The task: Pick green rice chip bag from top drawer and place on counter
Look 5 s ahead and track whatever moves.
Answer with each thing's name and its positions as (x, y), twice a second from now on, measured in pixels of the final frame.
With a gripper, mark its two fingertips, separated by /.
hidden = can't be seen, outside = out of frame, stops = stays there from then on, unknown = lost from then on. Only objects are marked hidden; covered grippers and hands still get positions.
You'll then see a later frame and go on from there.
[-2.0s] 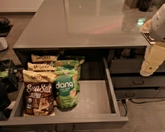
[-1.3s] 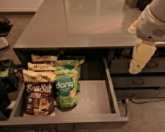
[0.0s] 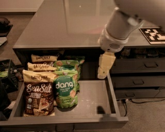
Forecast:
robot gripper: (101, 78)/(98, 43) (94, 79)/(92, 46) (87, 80)/(86, 49) (80, 82)/(80, 53) (77, 83)/(77, 55) (75, 85)/(75, 59) (72, 87)/(73, 63) (71, 88)/(71, 66) (69, 88)/(70, 72) (69, 86)/(70, 78) (69, 84)/(69, 81)

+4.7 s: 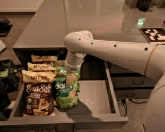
green rice chip bag: (66, 91) (66, 91) (68, 87) (72, 83) (76, 78) (82, 70) (83, 68) (87, 59) (92, 40) (92, 34) (89, 29)
robot gripper: (69, 85)/(69, 81) (69, 83)/(70, 81) (72, 81)/(72, 79) (76, 78)/(77, 76) (81, 74)/(81, 72) (87, 68)/(87, 66) (88, 66)/(88, 64) (91, 57)/(91, 55) (97, 37)/(97, 35) (97, 30)/(97, 29) (95, 26)/(95, 25)

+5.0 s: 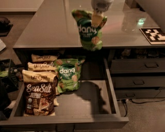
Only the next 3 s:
green rice chip bag: (89, 29) (86, 23) (85, 16) (81, 16) (77, 20) (73, 22) (73, 21)
robot gripper: (95, 26)/(95, 25) (91, 19)/(91, 17) (90, 12)/(90, 11) (86, 12)/(86, 10) (82, 15)/(82, 13) (78, 17)/(78, 15) (78, 17)/(78, 15)

